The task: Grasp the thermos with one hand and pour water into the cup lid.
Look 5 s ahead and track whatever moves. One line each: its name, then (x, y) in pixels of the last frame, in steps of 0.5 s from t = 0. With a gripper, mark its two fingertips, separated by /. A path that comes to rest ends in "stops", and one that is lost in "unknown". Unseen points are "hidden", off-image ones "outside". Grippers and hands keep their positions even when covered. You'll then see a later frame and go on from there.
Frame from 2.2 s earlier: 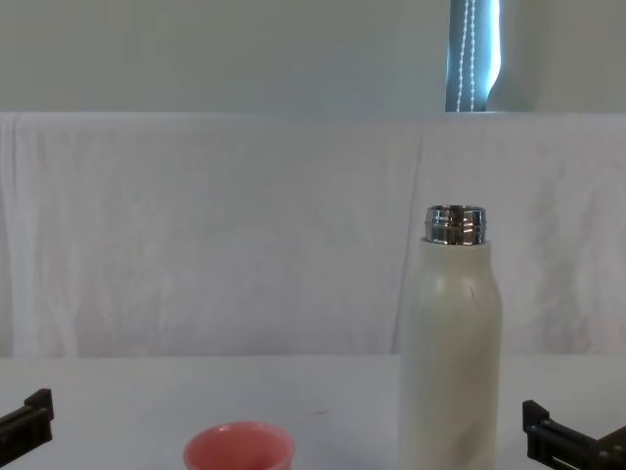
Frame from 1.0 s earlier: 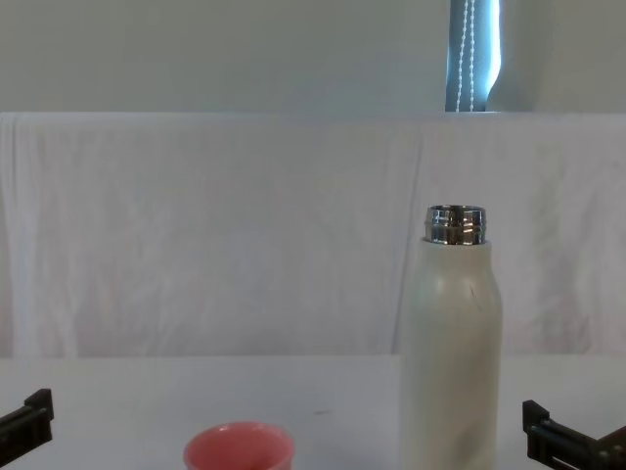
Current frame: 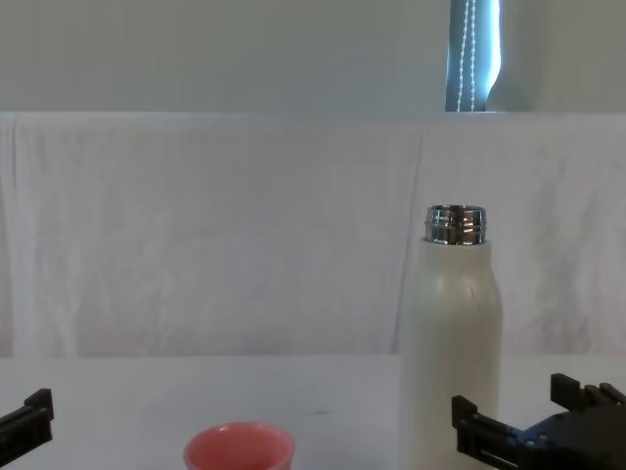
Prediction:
cream thermos with steel neck: (450, 375) (450, 375) (450, 375) (450, 375) (446, 375) (443, 374) (444, 375) (445, 356) (437, 333) (427, 317) (420, 309)
robot's right gripper: (456, 389)/(551, 373) (441, 372)/(532, 358) (425, 359)/(515, 346) (411, 360)/(500, 348) (402, 352)/(489, 343) (385, 347)/(470, 339) (389, 349)/(470, 343) (395, 335)/(476, 327) (380, 310)/(462, 288) (366, 311)/(447, 270) (362, 315)/(439, 262)

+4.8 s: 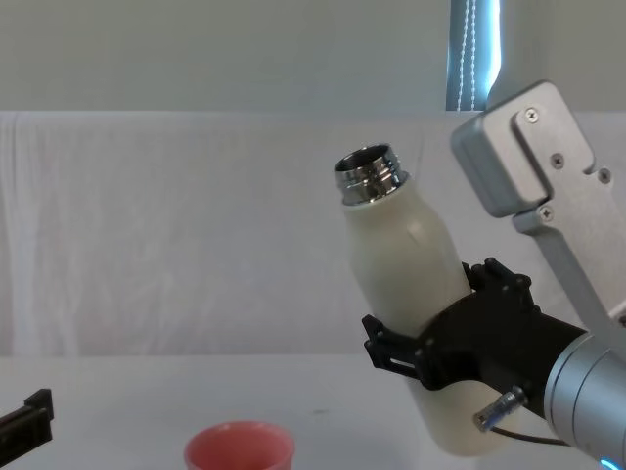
cream thermos with steel neck: (422, 309) (416, 311) (411, 319) (411, 327) (414, 329) (413, 333) (409, 340) (405, 345) (405, 346) (409, 345) (413, 345)
robot's right gripper: (364, 311)/(443, 263) (360, 319)/(433, 257) (354, 336)/(419, 262) (360, 357)/(411, 272) (370, 366)/(409, 275) (375, 375)/(404, 280) (375, 391)/(396, 294) (371, 394)/(386, 297) (375, 394)/(385, 300) (381, 400)/(388, 306) (389, 400)/(393, 306)

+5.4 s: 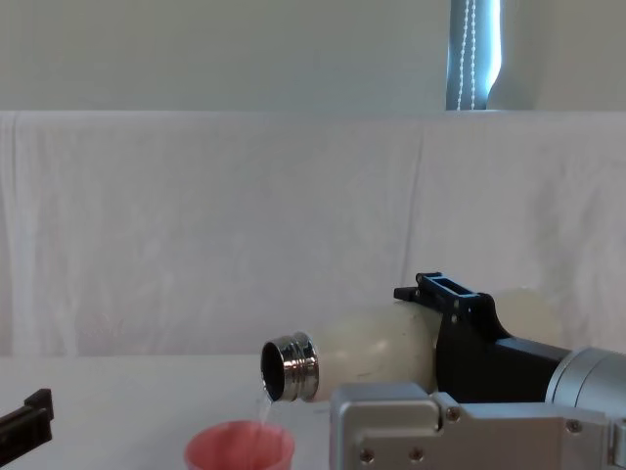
cream thermos with steel neck: (416, 345) (414, 345) (416, 344) (414, 344) (413, 343) (415, 343) (415, 335) (414, 320) (422, 305) (435, 295) (445, 294)
robot's right gripper: (387, 397)/(391, 303) (386, 397)/(389, 302) (387, 395)/(390, 300) (387, 398)/(388, 302) (384, 394)/(393, 298) (385, 396)/(395, 299) (379, 383)/(398, 285) (372, 363)/(405, 269) (372, 339)/(421, 254) (381, 313)/(446, 249) (388, 294)/(459, 252)

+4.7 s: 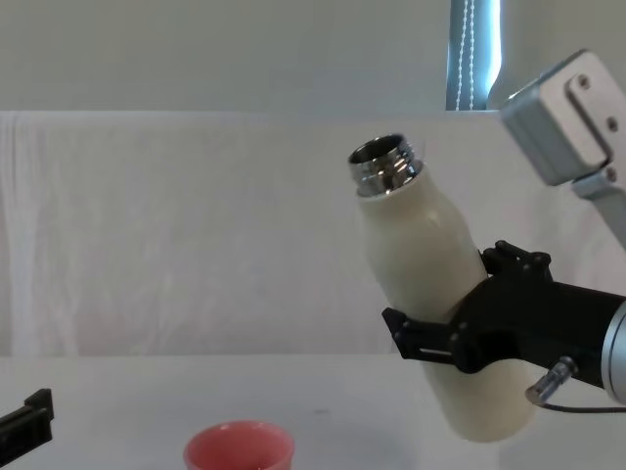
cream thermos with steel neck: (440, 292) (447, 296) (455, 300) (459, 316) (464, 332) (467, 349) (466, 360) (466, 363) (465, 367) (465, 372) (466, 373)
robot's right gripper: (384, 306)/(452, 251) (391, 288)/(463, 256) (400, 282)/(471, 270) (405, 280)/(474, 271) (413, 311)/(481, 299) (417, 325)/(485, 314) (415, 336)/(483, 325) (416, 336)/(484, 326) (414, 342)/(482, 330) (414, 348)/(483, 337) (415, 351)/(486, 340)

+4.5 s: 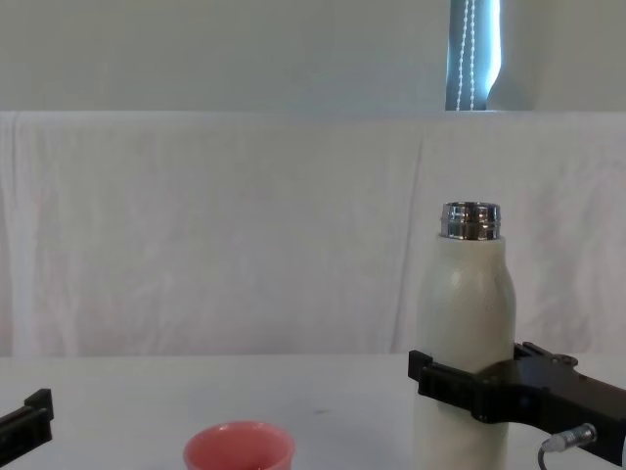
robot's right gripper: (414, 348)/(483, 337) (415, 351)/(486, 340) (423, 349)/(494, 338) (442, 348)/(514, 337) (454, 356)/(528, 344) (486, 369)/(565, 355) (539, 390)/(624, 373) (555, 386)/outside (537, 391)/outside (517, 409)/(608, 395) (511, 423)/(602, 409)

